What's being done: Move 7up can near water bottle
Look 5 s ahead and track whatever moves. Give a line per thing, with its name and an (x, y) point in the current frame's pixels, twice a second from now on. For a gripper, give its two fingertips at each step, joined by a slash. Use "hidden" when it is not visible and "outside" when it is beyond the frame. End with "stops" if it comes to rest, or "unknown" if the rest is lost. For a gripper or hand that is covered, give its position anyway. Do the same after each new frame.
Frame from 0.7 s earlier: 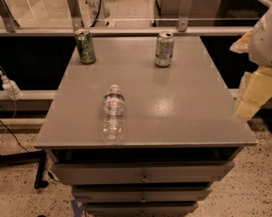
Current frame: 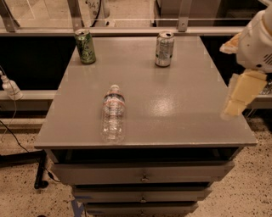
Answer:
silver 7up can: (164, 49) (164, 49) (164, 49) (164, 49) (164, 49) (164, 49) (165, 49) (165, 48) (166, 46) (167, 46) (166, 60)
robot gripper: (224, 117)/(221, 50) (207, 99)/(213, 42) (189, 82)/(204, 35) (174, 68)/(197, 30) (169, 61)/(192, 29) (164, 58)/(188, 30) (161, 54)/(180, 33) (158, 51)/(171, 37) (158, 48)/(169, 35) (159, 49)/(169, 35) (159, 64)/(168, 46)

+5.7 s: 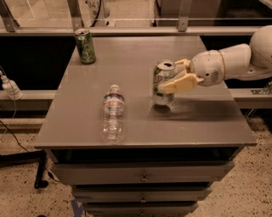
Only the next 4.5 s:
silver 7up can: (164, 83) (157, 91) (150, 98) (147, 100) (143, 101) (141, 103) (140, 106) (139, 108) stops
robot gripper: (159, 88)/(167, 67) (153, 97)/(160, 74) (147, 105)/(153, 81) (143, 107)/(150, 82) (140, 109)/(147, 83) (139, 112)/(144, 83) (145, 118)/(141, 81) (150, 125)/(139, 79) (163, 119)/(151, 71) (195, 96)/(190, 46)

